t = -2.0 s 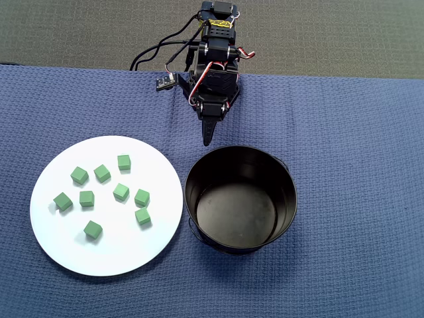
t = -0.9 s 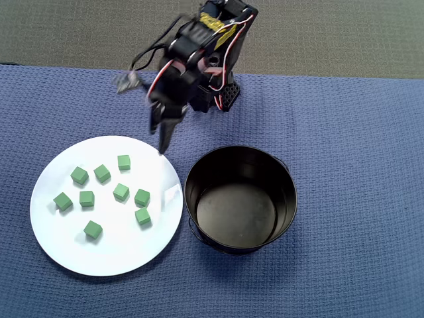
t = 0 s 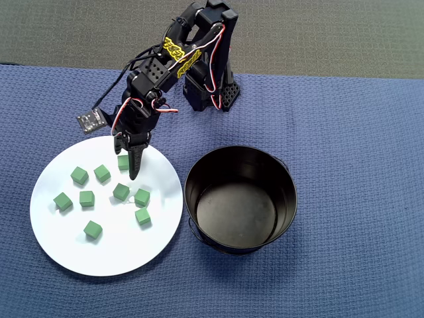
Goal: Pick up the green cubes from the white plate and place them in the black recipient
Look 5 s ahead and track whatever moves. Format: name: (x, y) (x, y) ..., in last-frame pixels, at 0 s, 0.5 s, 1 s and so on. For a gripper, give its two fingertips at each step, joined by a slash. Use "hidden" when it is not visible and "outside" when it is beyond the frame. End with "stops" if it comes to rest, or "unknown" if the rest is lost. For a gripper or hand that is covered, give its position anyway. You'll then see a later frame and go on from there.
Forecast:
green cube: (124, 162) (124, 162) (124, 162) (123, 161) (121, 159) (129, 147) (213, 165) (250, 226) stops
gripper: (116, 157)/(126, 176) (124, 153)/(120, 169) (120, 158)/(117, 172) (121, 158)/(120, 167) (123, 160)/(123, 162) (117, 142)/(116, 144) (222, 163)/(223, 164) (192, 162)/(197, 172) (127, 170)/(127, 170) (110, 152)/(122, 168) (97, 158)/(109, 171)

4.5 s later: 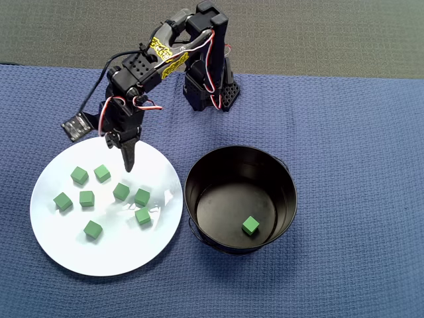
green cube: (102, 174) (102, 174) (102, 174) (101, 172) (104, 163) (151, 153) (240, 185) (250, 197) (254, 202) stops
gripper: (110, 152)/(122, 168) (97, 158)/(109, 171) (95, 163)/(102, 175) (97, 167)/(102, 177) (98, 165)/(99, 167) (154, 151)/(155, 153) (228, 166)/(246, 180) (122, 169)/(127, 178) (111, 172)/(109, 180) (112, 174)/(103, 180) (120, 183)/(108, 197)

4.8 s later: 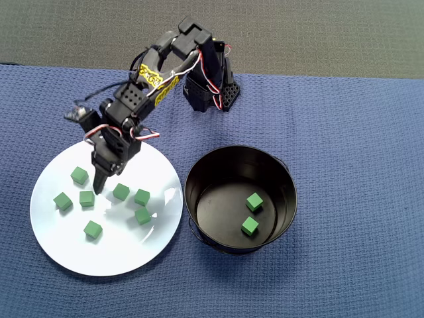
green cube: (121, 192) (122, 191) (123, 190) (124, 189) (114, 174) (192, 183) (238, 196) (236, 208) stops
gripper: (117, 178)/(104, 189) (123, 186)/(113, 199) (124, 186)/(116, 198) (124, 186)/(123, 188) (115, 172)/(113, 174) (204, 155)/(204, 156) (223, 174)/(228, 196) (144, 169)/(149, 184) (112, 167)/(128, 178) (122, 184)/(138, 192) (132, 191)/(149, 198)

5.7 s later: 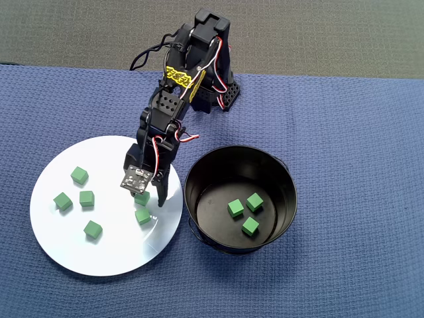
green cube: (142, 197) (139, 197) (148, 185) (197, 179) (238, 189) (232, 185) stops
gripper: (134, 200)/(150, 206) (133, 200)/(141, 203) (136, 196)/(139, 197) (192, 171)/(194, 172) (206, 181)/(235, 189) (117, 187)/(130, 205) (114, 197)/(120, 214) (130, 209)/(129, 223) (140, 208)/(137, 221) (128, 203)/(118, 212) (139, 196)/(123, 203)

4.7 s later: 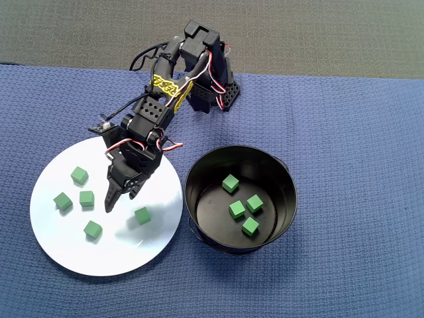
green cube: (142, 216) (142, 216) (142, 216) (142, 216) (142, 216) (142, 216) (144, 215) (150, 208) (170, 183) (239, 203) (268, 222)
gripper: (130, 202)/(116, 210) (144, 198)/(128, 206) (143, 207)/(126, 215) (152, 207)/(136, 216) (151, 211)/(139, 218) (151, 214)/(139, 221) (150, 215)/(143, 219) (153, 207)/(150, 208) (158, 170)/(157, 171) (247, 193)/(247, 196) (214, 191)/(212, 207)

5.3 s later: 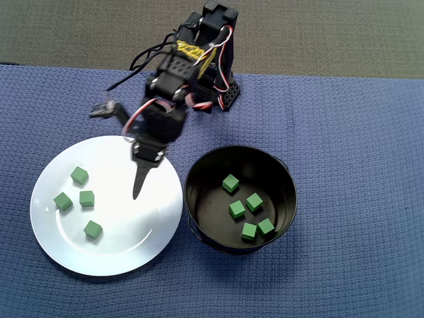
green cube: (87, 199) (87, 199) (87, 199) (87, 199) (87, 199) (87, 199) (87, 199) (87, 197) (88, 192) (107, 180) (135, 169)
gripper: (140, 184)/(136, 195) (96, 179)/(99, 192) (106, 174)/(98, 186) (96, 180)/(90, 195) (96, 183)/(91, 199) (91, 189)/(87, 204) (87, 189)/(83, 204) (86, 192)/(83, 205) (85, 192)/(85, 194) (84, 171)/(83, 173) (187, 180)/(188, 182)

